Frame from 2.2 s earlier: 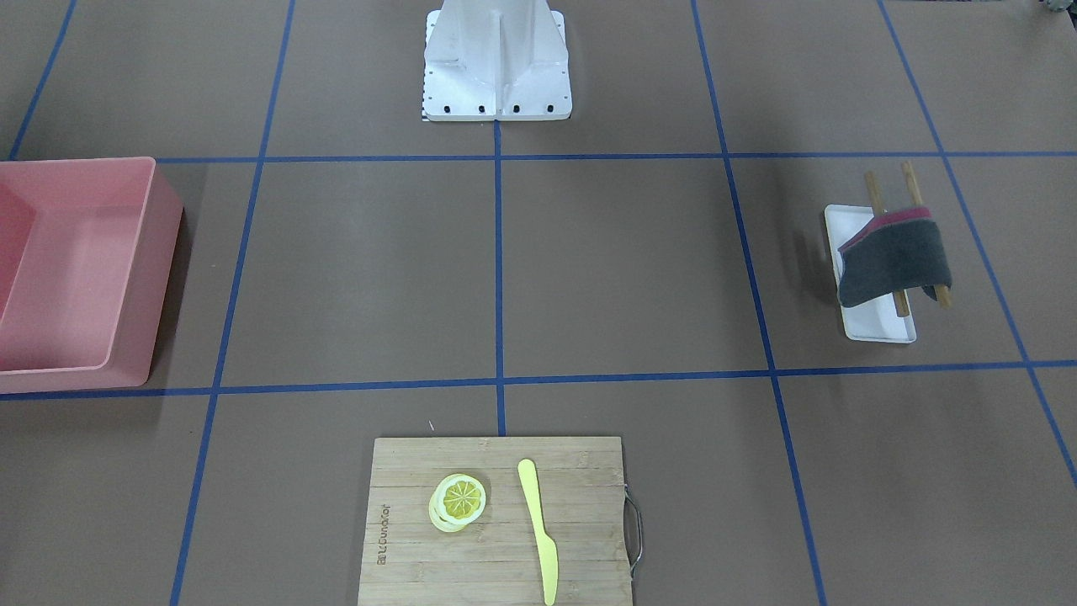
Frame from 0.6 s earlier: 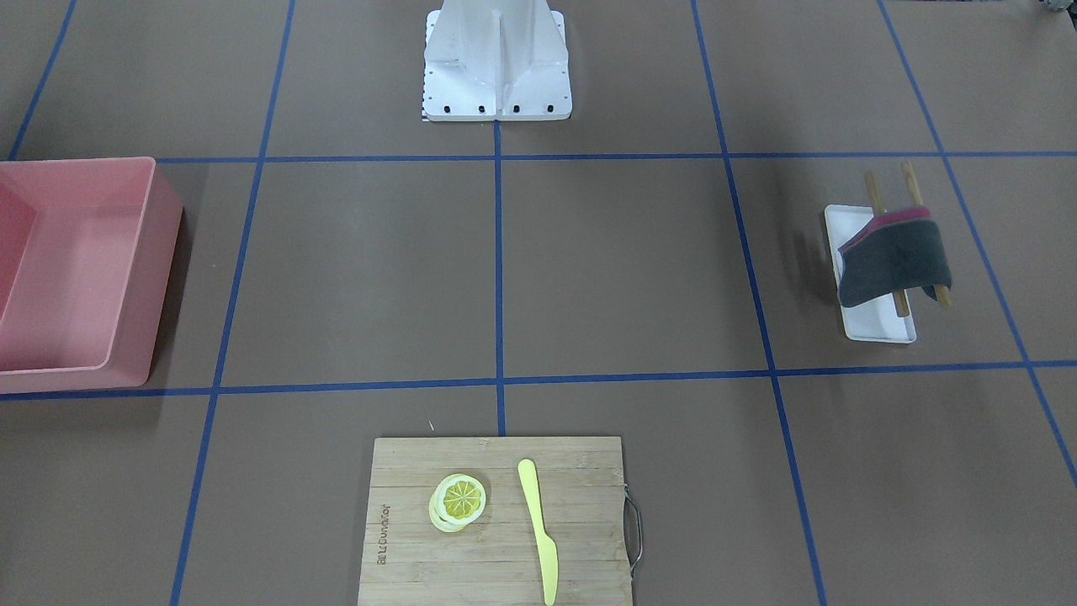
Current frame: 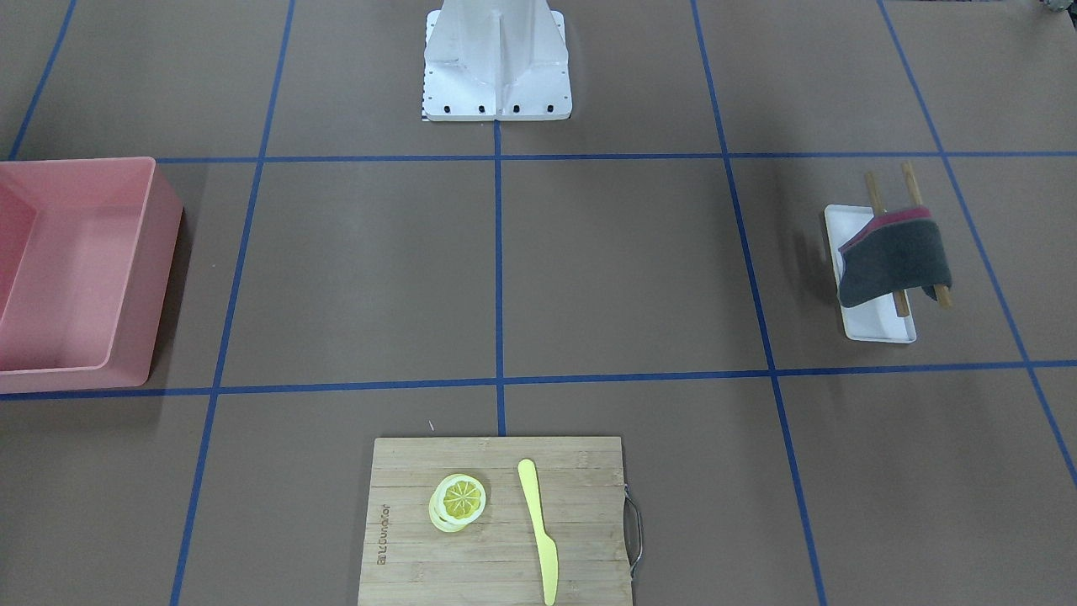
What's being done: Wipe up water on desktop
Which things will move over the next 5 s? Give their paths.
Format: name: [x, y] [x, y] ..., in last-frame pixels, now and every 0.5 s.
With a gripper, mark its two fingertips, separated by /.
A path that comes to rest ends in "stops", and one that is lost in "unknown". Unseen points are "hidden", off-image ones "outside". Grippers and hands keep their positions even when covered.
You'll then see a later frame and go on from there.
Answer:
robot's left gripper: outside outside outside outside/[1075, 250] [1036, 260]/[988, 252] [991, 276]/[945, 270] [978, 270]/[934, 263] [974, 254]/[932, 245] [954, 253]/[923, 245] [944, 252]/[927, 247] [934, 240]/[933, 240]

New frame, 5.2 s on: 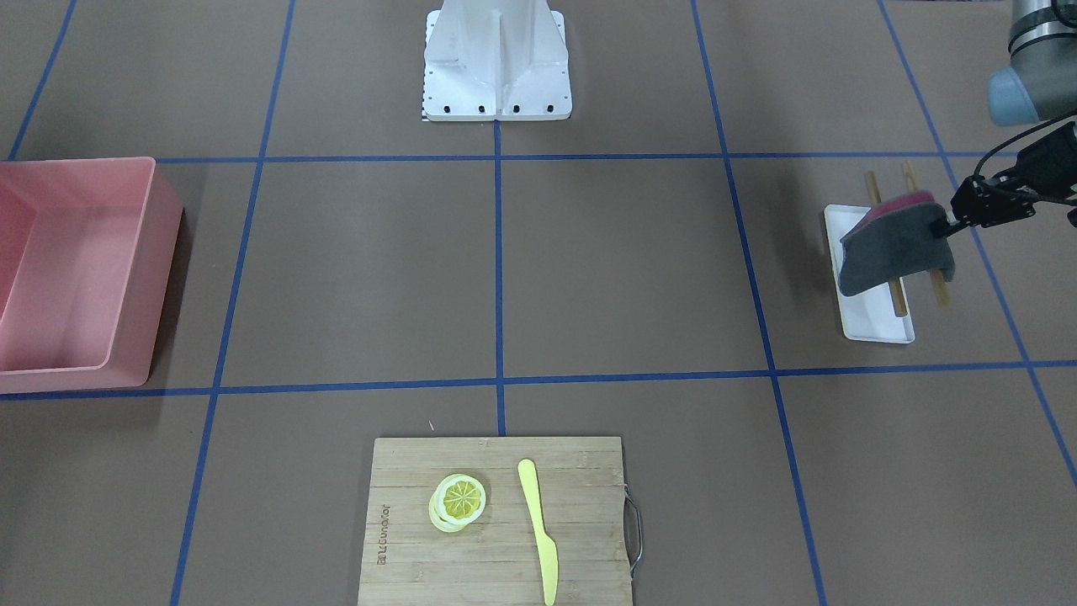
grey and pink cloth: [895, 244] [923, 244] [912, 250] [801, 273] [690, 295] [593, 297] [515, 271] [479, 257] [466, 249] [458, 239] [451, 237]
robot's left gripper: [936, 234]/[935, 233] [975, 218]/[974, 218] [972, 238]/[972, 238] [852, 285]/[851, 285] [700, 299]/[699, 300] [605, 282]/[604, 283] [516, 253]/[515, 254] [487, 241]/[486, 242] [473, 230]/[472, 231] [465, 221]/[464, 221] [460, 217]/[460, 218]
robot's right gripper: outside outside outside outside [63, 279]/outside [296, 244]/[227, 294] [415, 196]/[358, 245] [452, 181]/[399, 229] [461, 179]/[412, 224] [461, 184]/[420, 223] [451, 200]/[437, 213]

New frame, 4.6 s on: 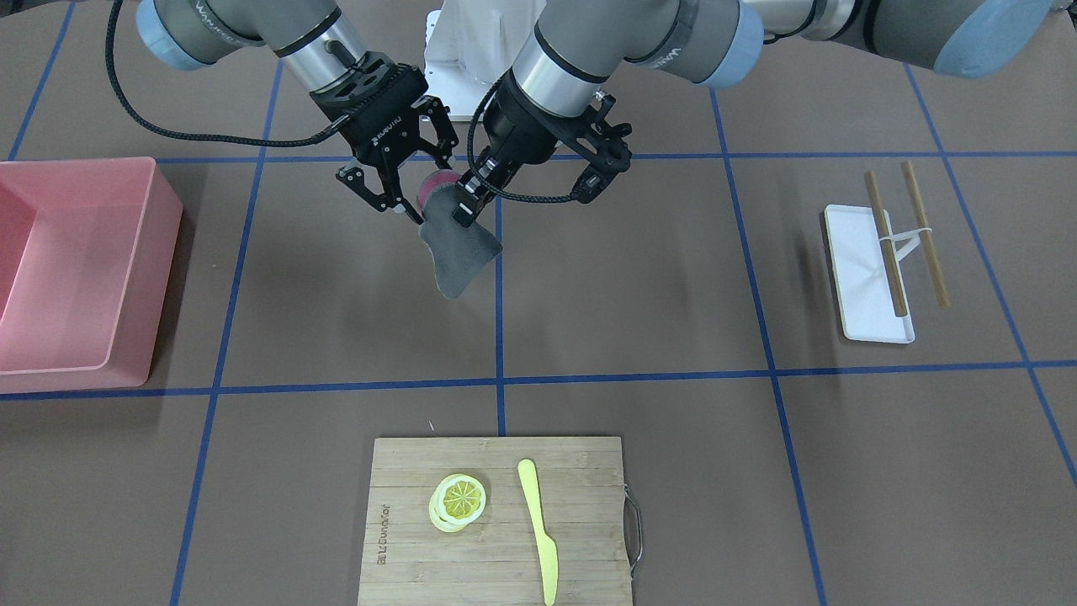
grey and pink cloth: [456, 237] [450, 237] [443, 237] [428, 242] [358, 279] [287, 310] [294, 298] [301, 287] [323, 259] [389, 180] [395, 193]
robot's left gripper: [463, 219]/[462, 220] [460, 217]/[459, 218] [465, 216]/[459, 222] [510, 213]/[472, 243] [603, 230]/[552, 250] [674, 244]/[615, 255] [724, 255]/[663, 263] [746, 264]/[683, 271] [761, 268]/[697, 274] [772, 273]/[708, 280] [772, 276]/[708, 285]
robot's right gripper: [460, 186]/[422, 222] [449, 202]/[439, 211] [445, 205]/[443, 206] [424, 219]/[423, 220] [352, 255]/[350, 255] [267, 289]/[265, 290] [241, 315]/[239, 315] [272, 298]/[270, 299] [339, 231]/[338, 232] [390, 155]/[389, 155] [387, 156]/[386, 156]

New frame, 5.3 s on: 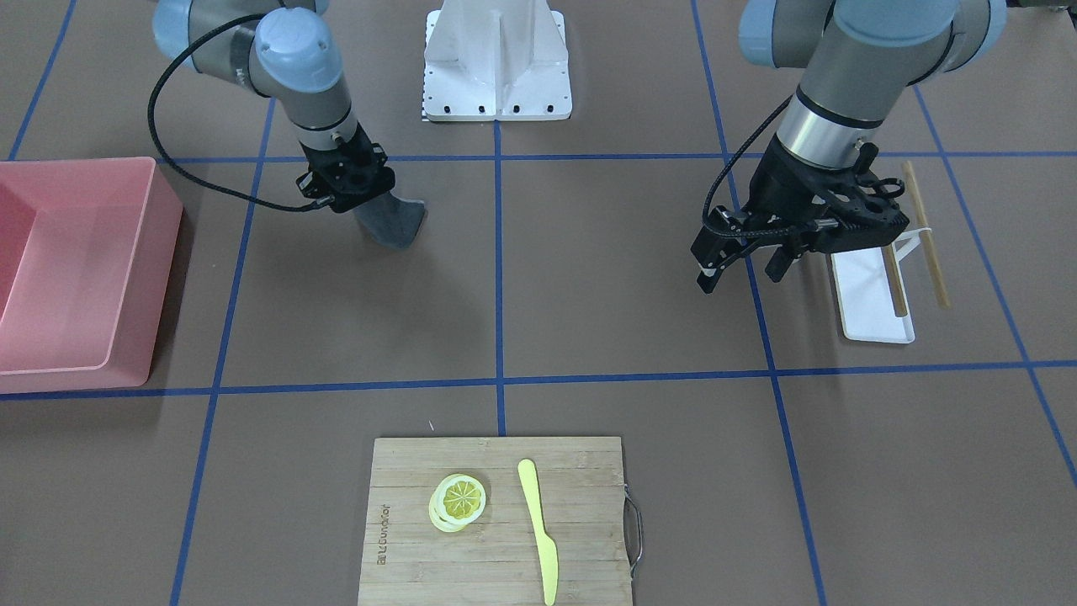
grey and pink cloth: [389, 215] [344, 278] [299, 341] [298, 325] [316, 275] [332, 230] [333, 226] [284, 298] [247, 356] [240, 356] [99, 313]
robot's right gripper: [358, 209]/[357, 209] [317, 300]/[316, 301] [254, 359]/[252, 359] [275, 347]/[273, 348] [298, 279]/[297, 280] [316, 197]/[315, 198] [306, 213]/[305, 214] [236, 310]/[235, 311] [224, 342]/[223, 343] [216, 335]/[214, 336] [23, 312]/[21, 313]

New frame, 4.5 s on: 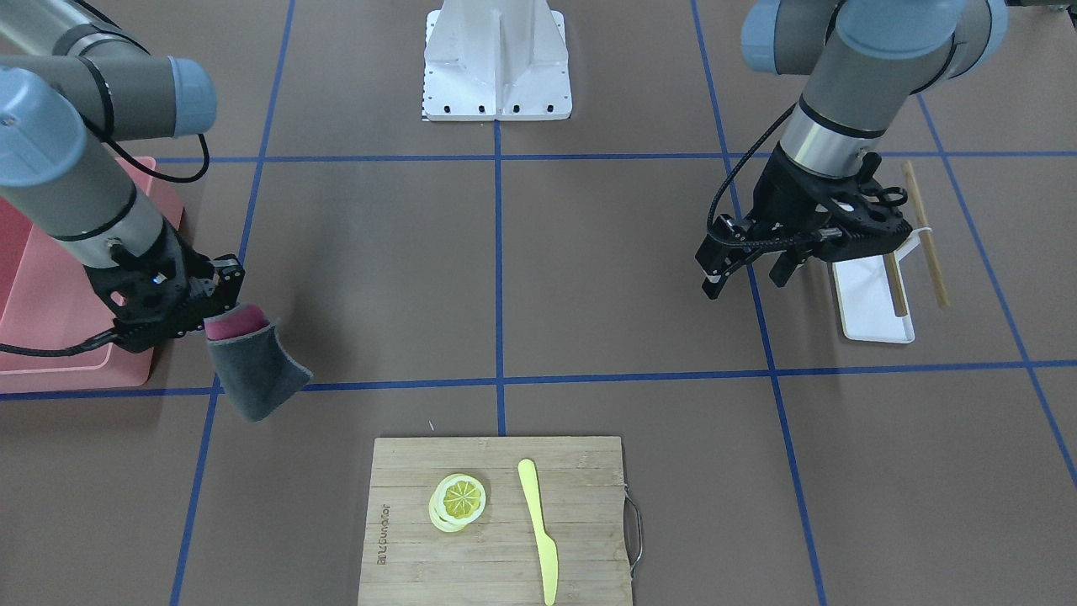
grey and pink cloth: [254, 360] [113, 317] [20, 288] [55, 296] [81, 301] stops
robot's left gripper: [773, 283]/[710, 293] [773, 282]/[711, 292] [774, 282]/[711, 292] [774, 281]/[711, 291] [791, 272]/[728, 280] [956, 257]/[883, 259] outside outside outside outside outside
robot's right gripper: [225, 337]/[224, 338] [44, 316]/[42, 317] outside outside outside outside outside outside outside outside outside

